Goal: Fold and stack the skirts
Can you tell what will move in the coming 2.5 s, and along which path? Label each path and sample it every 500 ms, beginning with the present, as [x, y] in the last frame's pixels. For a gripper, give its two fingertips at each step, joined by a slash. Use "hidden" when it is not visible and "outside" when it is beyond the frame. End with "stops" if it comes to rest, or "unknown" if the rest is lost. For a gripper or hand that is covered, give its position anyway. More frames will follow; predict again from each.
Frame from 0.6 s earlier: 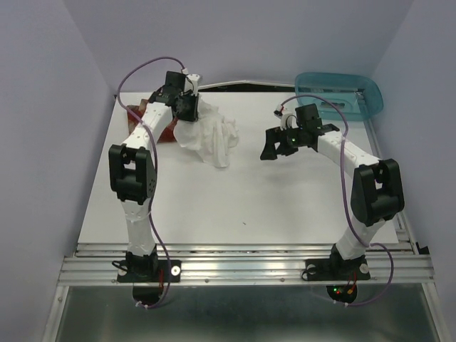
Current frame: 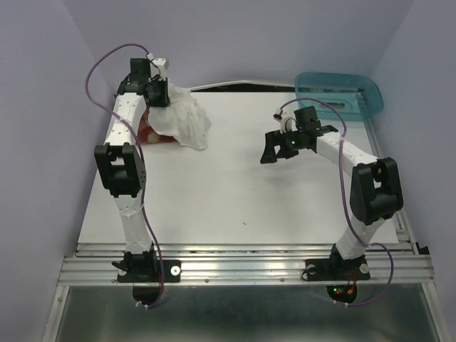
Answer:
white skirt: [179, 118] [170, 120] [166, 117] [163, 116] [161, 116] [159, 116]
robot's left gripper: [166, 103]/[168, 104] [150, 116]/[152, 116] [142, 115]/[149, 115] [112, 86]/[135, 88] [104, 66]/[132, 71] [186, 155]/[206, 166]
robot's right gripper: [261, 161]/[276, 156] [262, 166]/[277, 162] [262, 169]/[277, 165] [263, 168]/[278, 164] [275, 155]/[291, 151] [292, 184]/[309, 182]

